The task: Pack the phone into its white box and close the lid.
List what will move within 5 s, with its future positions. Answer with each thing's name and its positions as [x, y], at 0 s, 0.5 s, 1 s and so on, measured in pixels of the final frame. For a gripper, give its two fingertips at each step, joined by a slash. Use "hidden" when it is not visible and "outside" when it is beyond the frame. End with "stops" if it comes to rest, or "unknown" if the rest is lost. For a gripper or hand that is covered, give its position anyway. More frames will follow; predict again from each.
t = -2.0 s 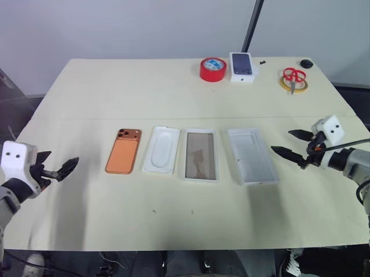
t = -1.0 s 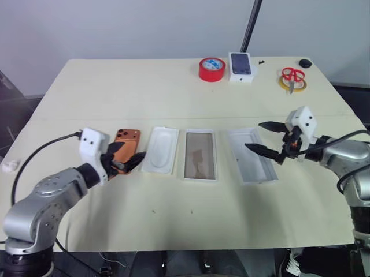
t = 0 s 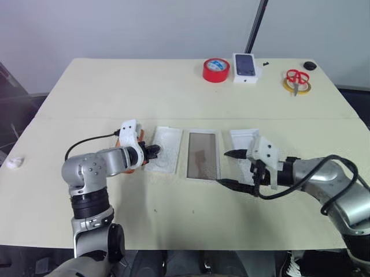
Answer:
white insert tray: [164, 150] [163, 146] [156, 138] [155, 133] [173, 141] [182, 149] [184, 152] stops
white box base with brown interior: [201, 155] [202, 155] [200, 154] [187, 152] stops
left gripper: [158, 154]/[160, 148] [157, 152]/[155, 146] [148, 145]/[146, 138] [148, 142]/[145, 134] [165, 149]/[163, 140] [173, 153]/[173, 144] [161, 145]/[165, 142] [136, 157]/[149, 168] [133, 161]/[147, 176] [134, 159]/[148, 174] [99, 146]/[120, 150]
right gripper: [224, 154]/[216, 180] [208, 168]/[204, 192] [200, 176]/[197, 180] [191, 169]/[187, 176] [205, 144]/[200, 164] [212, 138]/[207, 156] [203, 138]/[200, 143] [180, 141]/[179, 144] [179, 141]/[178, 144] [185, 146]/[184, 148] [170, 136]/[168, 138]

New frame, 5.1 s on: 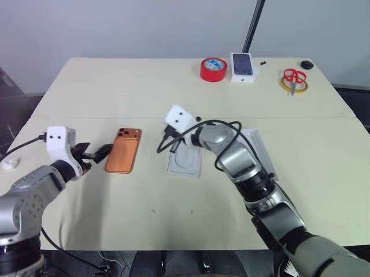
orange phone: [124, 151] [121, 152] [132, 152] [134, 151] [134, 150] [135, 147] [152, 143] [183, 145] [185, 148] [187, 149] [187, 150]
left gripper: [90, 143]/[113, 145] [106, 156]/[118, 152] [121, 158]/[136, 154] [128, 158]/[142, 154] [132, 156]/[141, 153] [136, 151]/[139, 148] [152, 147]/[155, 144] [183, 149]/[187, 144] [182, 149]/[194, 142] [181, 149]/[194, 144] [170, 146]/[176, 142]
right gripper: [165, 133]/[164, 135] [142, 154]/[142, 156] [144, 156]/[144, 158] [145, 157]/[144, 159] [144, 158]/[143, 160] [150, 152]/[150, 155] [180, 144]/[180, 147] [221, 143]/[221, 145] [220, 142]/[220, 144] [217, 144]/[217, 145] [215, 144]/[215, 146]

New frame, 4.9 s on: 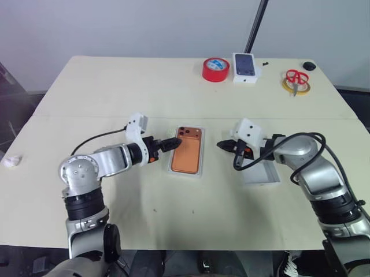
orange phone: [187, 150] [187, 150] [191, 151] [213, 158] [230, 166] [226, 164] [226, 164] [226, 164] [226, 164] [226, 164] hidden
white insert tray: [187, 150] [187, 150] [191, 151] [214, 159] [230, 166] [227, 165] [227, 165] [227, 165] [227, 165] [227, 165] hidden
white box base with brown interior: [187, 151] [187, 151] [191, 152] [214, 159] [230, 166] [227, 166] stops
white box lid with orange phone picture: [253, 156] [253, 156] [253, 156] [263, 159] [273, 161] [270, 159] [272, 159] [260, 124] [197, 130] [196, 156] [221, 162]
left gripper: [175, 145]/[182, 141] [150, 148]/[153, 145] [175, 152]/[176, 149] [196, 158]/[197, 156] [212, 166]/[212, 164] [194, 164]/[194, 162] [198, 185]/[198, 183] [177, 160]/[177, 158] [164, 142]/[164, 140] [188, 149]/[188, 147] [212, 155]/[212, 154]
right gripper: [217, 144]/[217, 145] [206, 146]/[206, 148] [206, 150]/[206, 152] [230, 157]/[230, 159] [247, 162]/[247, 164] [267, 150]/[253, 166] [264, 159]/[251, 162] [250, 126]/[245, 125] [190, 129]/[187, 127] [198, 145]/[194, 141] [254, 147]/[250, 145]

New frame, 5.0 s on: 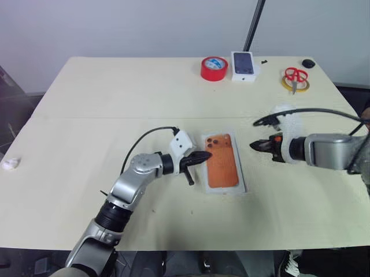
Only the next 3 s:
white box lid with orange phone picture: [221, 162] [224, 163] [228, 163] stops
left gripper: [212, 155]/[212, 154] [192, 154]/[192, 152] [208, 162]/[208, 160] [211, 161]/[211, 159] [211, 160]/[211, 158] [195, 149]/[195, 147] [173, 139]/[173, 137]
right gripper: [254, 147]/[250, 145] [248, 148]/[246, 150] [245, 154]/[244, 155] [247, 155]/[247, 156] [251, 155]/[250, 157] [253, 150]/[252, 152] [246, 147]/[246, 149]

